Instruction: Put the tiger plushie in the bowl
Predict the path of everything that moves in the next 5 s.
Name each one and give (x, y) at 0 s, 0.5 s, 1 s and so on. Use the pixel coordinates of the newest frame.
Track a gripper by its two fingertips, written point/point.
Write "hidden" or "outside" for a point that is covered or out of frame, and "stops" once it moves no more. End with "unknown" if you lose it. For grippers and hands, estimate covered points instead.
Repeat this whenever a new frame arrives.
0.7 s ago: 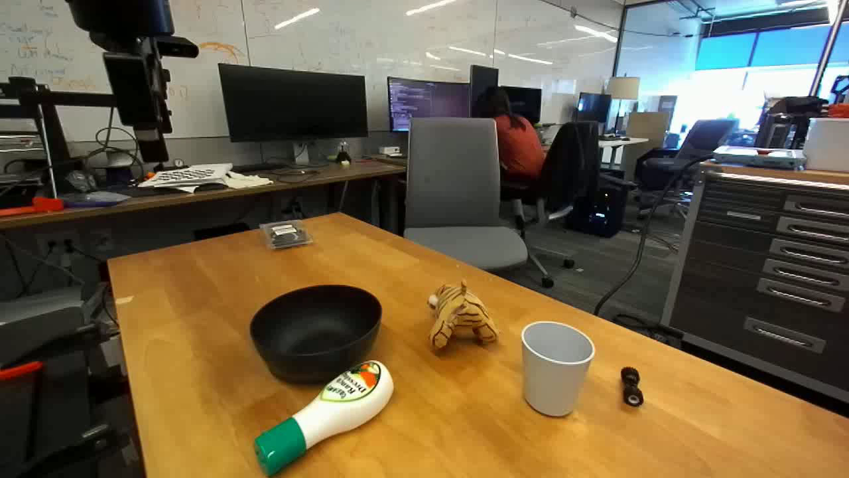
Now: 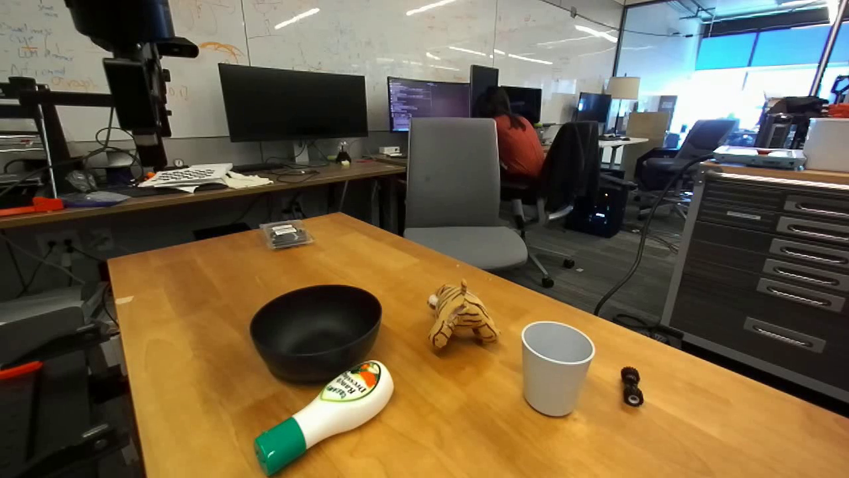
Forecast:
tiger plushie: (462, 316) (462, 316) (462, 316) (462, 316) (462, 316) (462, 316) (462, 316) (462, 318) (463, 318) (466, 307) (448, 248)
gripper: (156, 165)/(161, 139) (198, 157)/(202, 134) (279, 169)/(281, 149) (347, 181)/(348, 163) (406, 188)/(406, 170) (443, 236)/(441, 214) (460, 291)/(458, 263) (463, 316)/(459, 292) (462, 309)/(461, 301) (465, 295)/(464, 292) (451, 230)/(449, 227)

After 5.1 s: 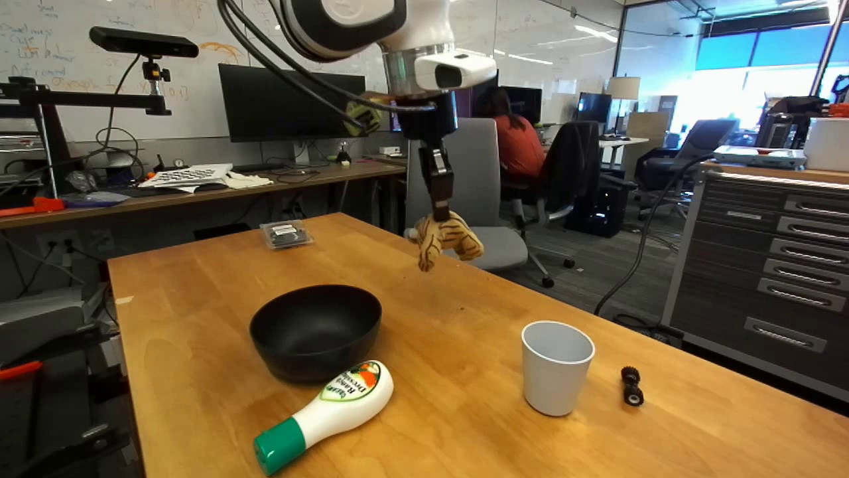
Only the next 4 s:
tiger plushie: (444, 239) (376, 220) (348, 251) (322, 286) (300, 316) stops
gripper: (443, 222)/(442, 219) (377, 200)/(375, 197) (325, 228)/(323, 224) (311, 264)/(308, 260) (307, 298)/(305, 294) (323, 306)/(312, 284) (339, 281)/(318, 251) (330, 234)/(308, 208) (300, 219)/(276, 194)

